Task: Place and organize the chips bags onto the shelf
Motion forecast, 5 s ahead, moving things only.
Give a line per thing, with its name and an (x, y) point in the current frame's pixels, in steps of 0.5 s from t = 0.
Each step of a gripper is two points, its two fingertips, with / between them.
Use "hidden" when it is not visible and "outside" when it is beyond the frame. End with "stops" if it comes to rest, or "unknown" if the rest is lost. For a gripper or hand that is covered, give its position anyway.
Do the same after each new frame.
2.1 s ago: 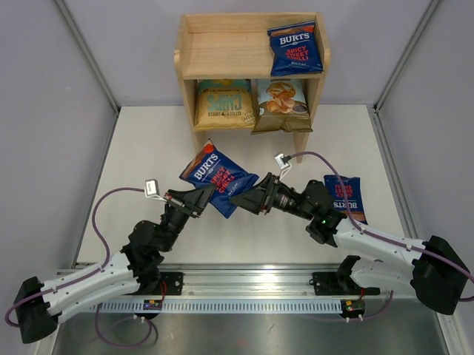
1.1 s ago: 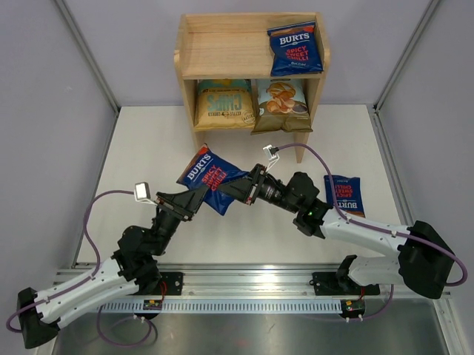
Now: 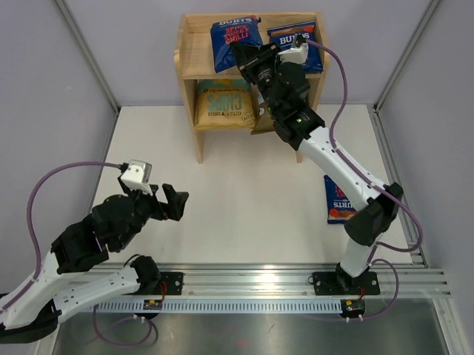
blue Burts spicy chilli chips bag: (237, 44) (248, 45) (251, 49) stops
blue Burts spicy chilli chips bag: (344, 200) (344, 200) (344, 200) (344, 200) (344, 200) (344, 200) (344, 200) (344, 200) (344, 200) (342, 197) (330, 195)
robot's left gripper: (158, 187)/(187, 193) (144, 193)/(172, 198) (138, 193)/(166, 196) (134, 194)/(163, 195) (133, 194)/(162, 195) (133, 194)/(162, 195) (131, 193)/(161, 193) (146, 188)/(175, 188) (150, 188)/(178, 189) stops
robot's right gripper: (234, 45)/(235, 46) (245, 46)/(246, 49) (248, 47)/(252, 61) (250, 51)/(254, 68) (253, 56)/(256, 77) (251, 68)/(259, 96) (278, 136)/(300, 145) (330, 171)/(354, 183) (326, 190)/(346, 197) (330, 194)/(336, 195) (324, 187)/(324, 187)

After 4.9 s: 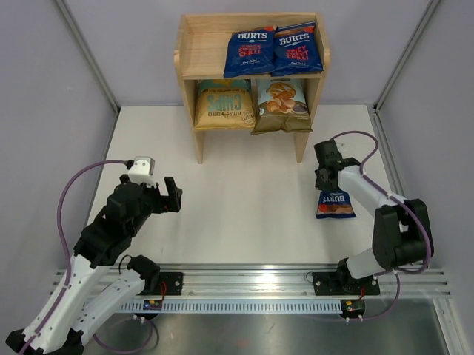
blue Burts spicy chilli chips bag: (335, 195) (291, 195) (278, 192) (273, 192) (272, 189) (257, 185) (232, 185) (251, 195) (262, 183) (257, 178) (216, 113)
robot's left gripper: (152, 188)/(181, 190) (183, 195)/(206, 199) (233, 216)/(251, 236) (248, 201)/(270, 220) (259, 194)/(271, 203) (252, 193)/(254, 195) (227, 193)/(228, 195) (248, 205)/(248, 207) (243, 198)/(244, 205) (248, 198)/(249, 200) (217, 140)/(217, 140)
robot's right gripper: (326, 189)/(326, 189) (292, 187)/(292, 187) (282, 185)/(282, 185) (278, 185)/(278, 185) (278, 187)/(278, 187) (294, 172)/(292, 185) (272, 199)/(274, 189) (270, 197)/(266, 191) (280, 187)/(279, 184) (280, 184)/(279, 179) (308, 176)/(318, 175)

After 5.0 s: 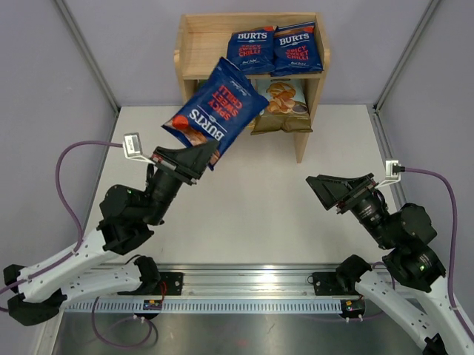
blue Burts spicy chilli chips bag: (216, 112) (199, 56) (193, 30) (203, 43) (203, 41) (203, 41) (204, 42) (210, 45) stops
robot's left gripper: (217, 140)/(217, 140) (208, 77)/(209, 75) (205, 49)/(205, 46) (215, 61)/(216, 57) (210, 62)/(216, 49) (205, 65)/(214, 52) (210, 62)/(211, 59) (219, 62)/(220, 59) (210, 67)/(218, 51) (190, 82)/(207, 57) (150, 132)/(178, 118)
robot's right gripper: (308, 176)/(318, 175) (312, 178)/(322, 180) (318, 183)/(325, 185) (322, 188)/(330, 188) (325, 189)/(332, 189) (326, 190)/(333, 190) (324, 191)/(332, 190) (326, 191)/(333, 190) (325, 191)/(334, 190) (314, 186)/(328, 186) (299, 169)/(327, 171)

